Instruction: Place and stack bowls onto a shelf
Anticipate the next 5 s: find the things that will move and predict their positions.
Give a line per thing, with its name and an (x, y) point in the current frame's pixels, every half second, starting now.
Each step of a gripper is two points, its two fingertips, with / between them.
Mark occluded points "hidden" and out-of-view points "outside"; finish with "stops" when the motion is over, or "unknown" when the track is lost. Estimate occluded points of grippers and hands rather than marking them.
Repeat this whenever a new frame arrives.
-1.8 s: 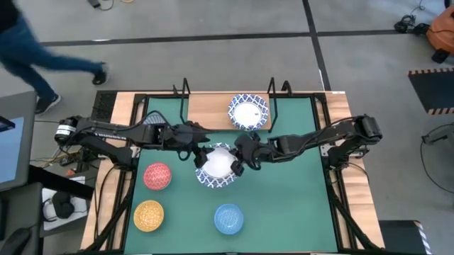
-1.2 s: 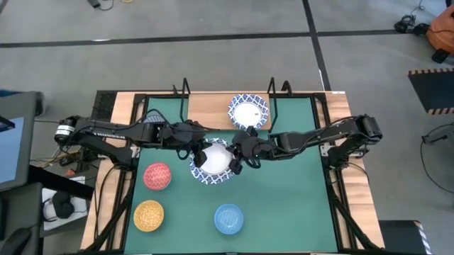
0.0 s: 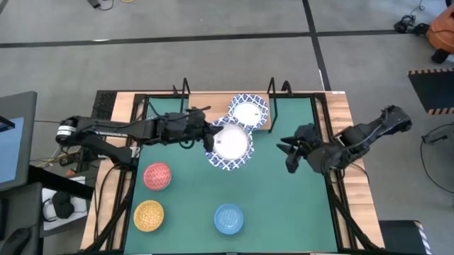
blue-and-white patterned plate: (229, 143) (248, 140) (247, 106) (247, 108) stops
robot's left gripper: (223, 127)/(223, 127) (240, 123)/(240, 123) (241, 92)/(241, 92) (242, 94)/(242, 94) (239, 93)/(243, 96) (237, 92)/(240, 97) (233, 83)/(237, 88) (220, 115)/(223, 121) (207, 154)/(209, 160) (205, 178)/(205, 186) (198, 204)/(193, 214)
robot's right gripper: (277, 146)/(280, 141) (286, 161)/(288, 155) (283, 149)/(287, 145) (280, 134)/(284, 132) (280, 126)/(284, 124) (280, 126)/(284, 125) (278, 126)/(283, 125) (251, 164)/(256, 160) (238, 200)/(243, 194) (238, 217)/(239, 210) (236, 216)/(237, 205)

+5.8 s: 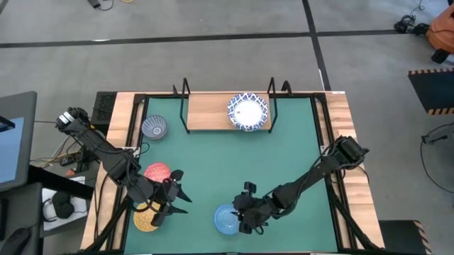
light blue bowl: (228, 219) (228, 219) (230, 217) (232, 215) (229, 199) (224, 186) (219, 175) (215, 168) (214, 159) (214, 124) (211, 102)
robot's left gripper: (191, 204)/(188, 213) (190, 198)/(188, 207) (190, 191)/(190, 200) (193, 185)/(194, 193) (211, 183)/(213, 190) (216, 169)/(218, 176) (212, 157)/(215, 164) (212, 152)/(212, 152) (211, 143)/(211, 143) (205, 113)/(205, 113) (204, 93)/(204, 93)
robot's right gripper: (231, 214)/(232, 204) (232, 207)/(233, 200) (232, 206)/(232, 202) (233, 205)/(233, 203) (231, 185)/(232, 184) (227, 169)/(228, 168) (222, 159)/(223, 158) (219, 156)/(219, 155) (227, 155)/(229, 149) (246, 142)/(251, 132) (267, 140)/(274, 133)

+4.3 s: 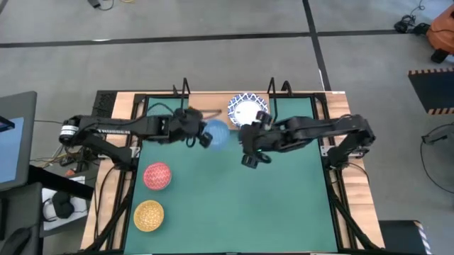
light blue bowl: (215, 134) (212, 104) (208, 106) (208, 107) (207, 107) (201, 104) stops
robot's left gripper: (207, 122)/(207, 122) (205, 92)/(205, 92) (204, 96)/(204, 96) (205, 96)/(205, 96) (206, 96)/(207, 98) (199, 90)/(202, 94) (193, 81)/(197, 86) (187, 97)/(190, 101) (188, 121)/(191, 126) (167, 154)/(170, 159) (143, 149)/(146, 155)
robot's right gripper: (240, 145)/(244, 134) (263, 141)/(268, 134) (270, 124)/(277, 119) (268, 117)/(275, 113) (264, 115)/(271, 111) (266, 117)/(273, 113) (267, 132)/(274, 128) (265, 127)/(272, 122) (246, 146)/(252, 141) (215, 179)/(219, 174) (186, 170)/(191, 167)

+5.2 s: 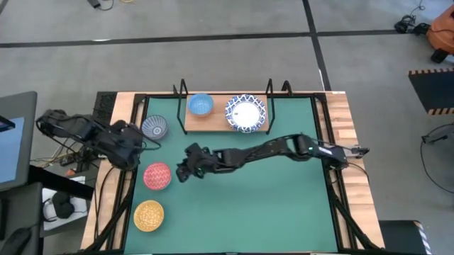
red patterned bowl: (157, 176) (157, 176) (157, 176) (168, 170) (179, 163) (186, 162) (189, 163) (193, 165) (198, 163) (199, 160) (199, 158)
robot's left gripper: (141, 146)/(143, 152) (137, 142)/(139, 147) (138, 141)/(141, 146) (139, 140)/(141, 145) (157, 148)/(159, 153) (177, 150)/(180, 155) (182, 155)/(182, 156) (183, 154)/(183, 154) (188, 154)/(188, 154) (190, 145)/(193, 151) (195, 145)/(195, 145)
robot's right gripper: (177, 166)/(183, 161) (168, 167)/(175, 161) (168, 172)/(174, 166) (179, 173)/(181, 171) (191, 155)/(191, 154) (195, 148)/(195, 147) (199, 153)/(200, 152) (201, 152)/(202, 151) (207, 148)/(208, 147) stops

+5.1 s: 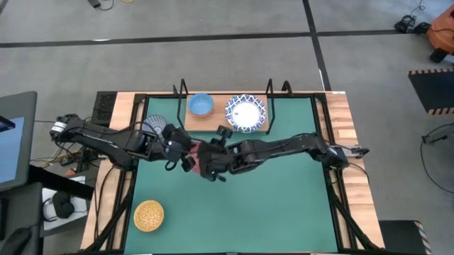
red patterned bowl: (199, 157) (202, 128) (201, 102) (201, 99) (200, 102) stops
robot's left gripper: (195, 143)/(195, 143) (195, 120)/(195, 120) (192, 89)/(192, 89) (200, 89)/(200, 89) (198, 92)/(199, 93) (196, 83)/(199, 88) (190, 78)/(193, 83) (174, 110)/(178, 115) (158, 180)/(158, 186) (153, 196)/(152, 202) (154, 201)/(154, 202)
robot's right gripper: (206, 146)/(207, 142) (231, 116)/(238, 106) (243, 100)/(251, 91) (246, 90)/(254, 82) (247, 89)/(255, 81) (246, 91)/(253, 83) (236, 118)/(242, 110) (213, 153)/(218, 146) (199, 182)/(204, 175) (204, 185)/(210, 180) (205, 190)/(212, 186)

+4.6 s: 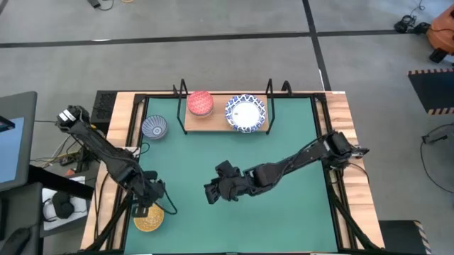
yellow patterned bowl: (149, 215) (157, 212) (181, 180) (199, 132) (198, 106) (199, 99) stops
robot's left gripper: (153, 200)/(152, 206) (157, 200)/(156, 201) (183, 176)/(183, 176) (192, 116)/(193, 116) (195, 89)/(195, 89) (196, 92)/(197, 93) (194, 81)/(197, 86) (176, 75)/(180, 79) (159, 92)/(163, 95) (156, 105)/(162, 106) (154, 102)/(159, 106)
robot's right gripper: (204, 188)/(211, 183) (207, 191)/(212, 187) (223, 177)/(226, 174) (237, 162)/(238, 159) (241, 126)/(242, 124) (243, 114)/(245, 113) (247, 113)/(248, 111) stops

